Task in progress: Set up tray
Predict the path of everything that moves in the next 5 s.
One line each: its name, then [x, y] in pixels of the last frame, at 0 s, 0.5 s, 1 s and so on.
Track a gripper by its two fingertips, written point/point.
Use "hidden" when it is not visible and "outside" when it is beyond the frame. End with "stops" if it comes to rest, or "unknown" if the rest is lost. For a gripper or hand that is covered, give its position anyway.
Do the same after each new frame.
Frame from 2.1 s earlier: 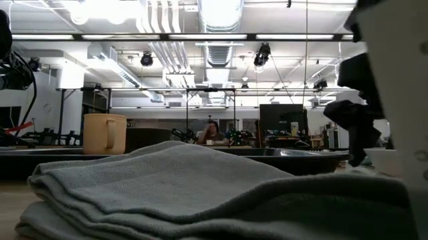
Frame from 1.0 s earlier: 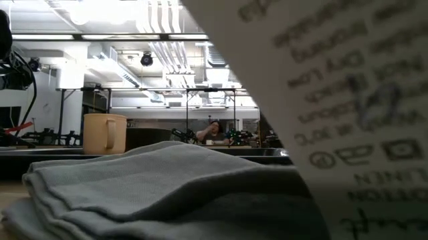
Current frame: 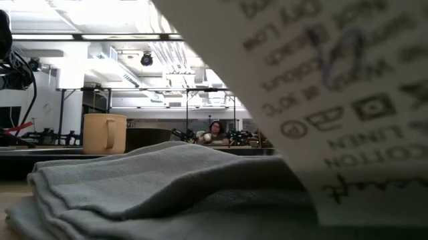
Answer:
white plate: hidden [244, 33] [179, 74] [104, 109] [92, 125] [79, 141] [74, 143] [75, 146] [74, 144] [74, 149] [75, 153]
robot's right gripper: [352, 116]/[351, 116] [299, 86]/[299, 86] [260, 122]/[260, 122] [189, 139]/[189, 140] [155, 138]/[156, 138] [166, 139]/[166, 139] [162, 137]/[162, 137] [159, 135]/[166, 140] [155, 120]/[163, 126] [175, 135]/[182, 139] [163, 125]/[170, 128]

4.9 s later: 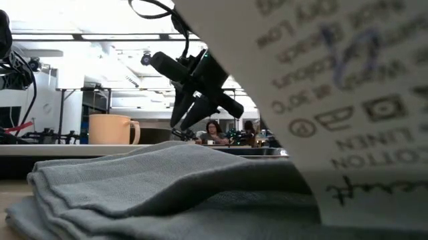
robot's left gripper: outside outside outside outside [72, 24]/[58, 17] [85, 25]/[75, 19] [105, 25]/[103, 21] [121, 45]/[125, 46] [146, 71]/[148, 72] [155, 102]/[158, 102] [155, 124]/[158, 125]
robot's right gripper: [166, 127]/[172, 130] [157, 120]/[163, 122] [132, 94]/[135, 96] [192, 79]/[193, 83] [249, 65]/[246, 67] [348, 21]/[334, 24] [382, 33]/[369, 35] [374, 48]/[359, 51] [371, 57]/[360, 59] stops

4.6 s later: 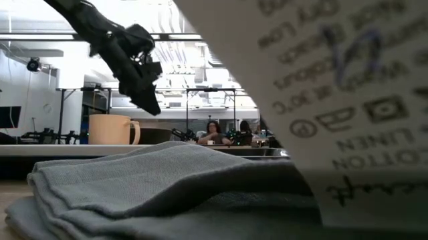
dark grey bowl: [144, 141] [144, 141] [144, 141] [153, 132] [166, 114] [147, 113] [128, 113] [114, 119] [105, 124] [99, 125] [97, 125]
robot's left gripper: [155, 108]/[157, 108] [155, 127]/[157, 127] [154, 130]/[154, 130] [158, 123]/[158, 123] [171, 101]/[171, 101] [151, 83]/[151, 83] [106, 97]/[106, 97] [85, 95]/[85, 95] [77, 105]/[77, 105] [70, 107]/[69, 107] [57, 107]/[56, 107]

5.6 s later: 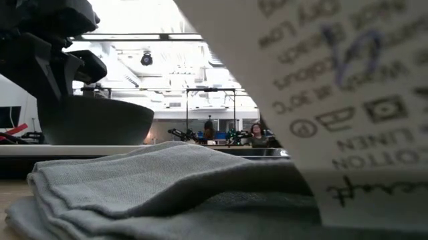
robot's left gripper: [62, 98]/[57, 97] [66, 99]/[50, 95] [84, 60]/[68, 52] [97, 40]/[81, 31] [76, 23]/[59, 12] outside outside [14, 10]/outside [14, 20]/outside [13, 27]/outside [12, 40]/outside
robot's right gripper: [373, 60]/[359, 63] [371, 61]/[360, 63] [373, 61]/[359, 63] [371, 63]/[360, 64] [373, 63]/[359, 63] [371, 63]/[360, 63] [368, 75]/[355, 74] [366, 76]/[356, 76] [368, 76]/[355, 76] [365, 62]/[355, 63] [349, 55]/[340, 60]

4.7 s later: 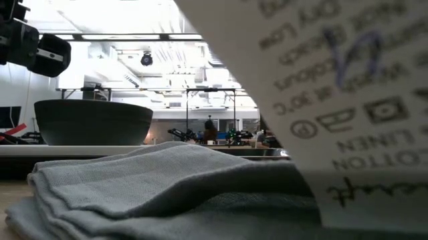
folded grey napkin with care label: [217, 193] [217, 193] [217, 193] [217, 193] [217, 193] [217, 193] [217, 193] [217, 193] [217, 193] [219, 194] [234, 191]
robot's left gripper: [13, 32]/outside [11, 45]/outside [13, 39]/outside outside outside outside outside stops
robot's right gripper: [367, 46]/[356, 49] [322, 76]/[317, 81] [292, 82]/[289, 87] [258, 100]/[252, 110] [230, 94]/[221, 112] [187, 108]/[180, 130] [162, 143]/[161, 162] [157, 142]/[157, 159] [159, 149]/[159, 161] [161, 157]/[161, 161] [160, 159]/[160, 159]

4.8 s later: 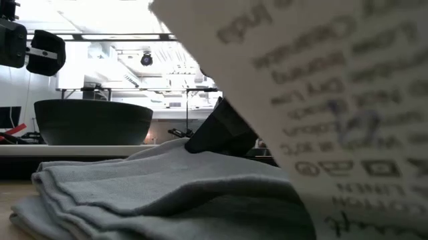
folded grey napkin with care label: [221, 194] [254, 187] [288, 180] [295, 172] [297, 164] [293, 158] [285, 153] [277, 149] [276, 149] [276, 151] [276, 153]
robot's right gripper: [160, 158]/[160, 159] [162, 148]/[162, 148] [208, 124]/[208, 124] [234, 136]/[234, 136] [238, 142]/[238, 142] [243, 142]/[243, 142] [255, 145]/[255, 145] [260, 146]/[260, 146] [259, 148]/[259, 148] [256, 148]/[261, 147] [266, 121]/[274, 121]

